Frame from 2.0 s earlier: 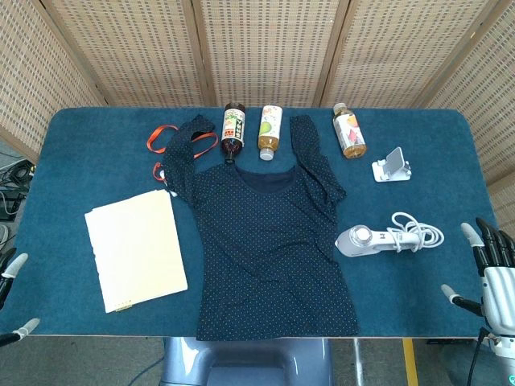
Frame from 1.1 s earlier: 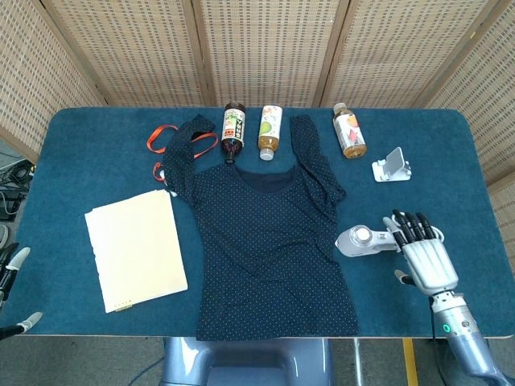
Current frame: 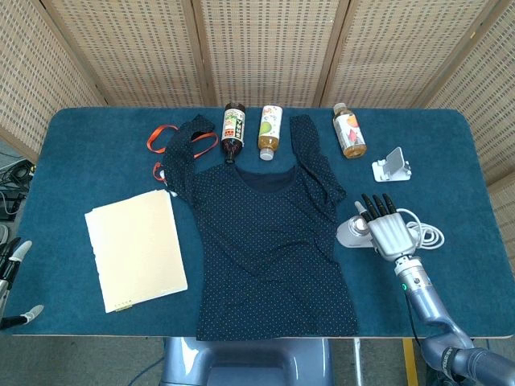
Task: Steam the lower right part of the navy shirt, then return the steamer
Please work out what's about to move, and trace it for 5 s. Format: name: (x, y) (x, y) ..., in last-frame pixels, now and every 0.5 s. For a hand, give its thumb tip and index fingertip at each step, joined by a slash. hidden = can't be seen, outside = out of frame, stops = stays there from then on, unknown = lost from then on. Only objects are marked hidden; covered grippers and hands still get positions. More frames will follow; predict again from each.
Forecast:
white handheld garment steamer: (384, 234) (385, 229) (385, 229) (385, 228) (377, 224) (370, 208) (338, 190) (283, 222) (258, 238) (268, 235) (295, 227)
right robot hand: (373, 241)/(356, 203) (375, 234)/(368, 196) (384, 232)/(377, 197) (381, 227)/(373, 190) (370, 226)/(369, 206) (374, 212)/(371, 189) (347, 192)/(338, 170) (286, 222)/(276, 203) (258, 236)/(249, 219) (267, 234)/(259, 217) (296, 226)/(289, 210)

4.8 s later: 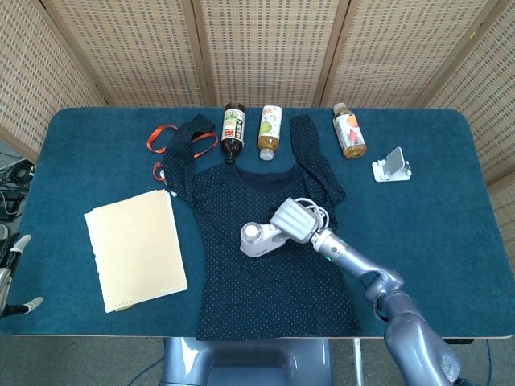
white handheld garment steamer: (279, 232) (319, 220) (313, 233) (296, 263) (289, 294) (297, 277) (317, 257) (309, 271) (303, 289) (322, 278) (318, 285)
left robot hand: (42, 298)/(30, 236) (45, 299)/(34, 236) (47, 300)/(37, 237) (47, 301)/(37, 238) (48, 301)/(38, 238) (49, 301)/(39, 238) (51, 301)/(42, 239) (51, 302)/(43, 239) (52, 302)/(43, 239) (56, 303)/(48, 241) (56, 303)/(49, 241)
right robot hand: (279, 231)/(273, 214) (320, 220)/(314, 203) (314, 232)/(307, 216) (296, 260)/(286, 245) (289, 291)/(276, 280) (298, 274)/(286, 260) (318, 255)/(309, 238) (309, 270)/(298, 254) (303, 287)/(289, 274) (323, 277)/(313, 261) (318, 284)/(307, 268)

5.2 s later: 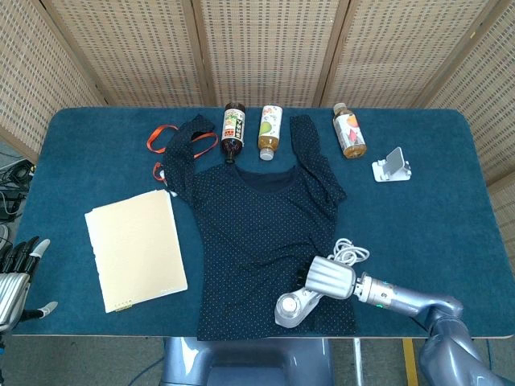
white handheld garment steamer: (313, 290) (292, 302) (315, 283) (322, 276) (306, 294) (310, 291) (328, 270) (332, 242) (369, 201) (378, 203) (381, 210)
right robot hand: (313, 289)/(300, 273) (293, 302)/(278, 290) (315, 283)/(306, 267) (323, 276)/(314, 260) (307, 294)/(294, 280) (311, 291)/(299, 276) (331, 269)/(322, 251) (339, 240)/(330, 223) (377, 203)/(370, 183) (381, 205)/(376, 181) (385, 209)/(377, 168)

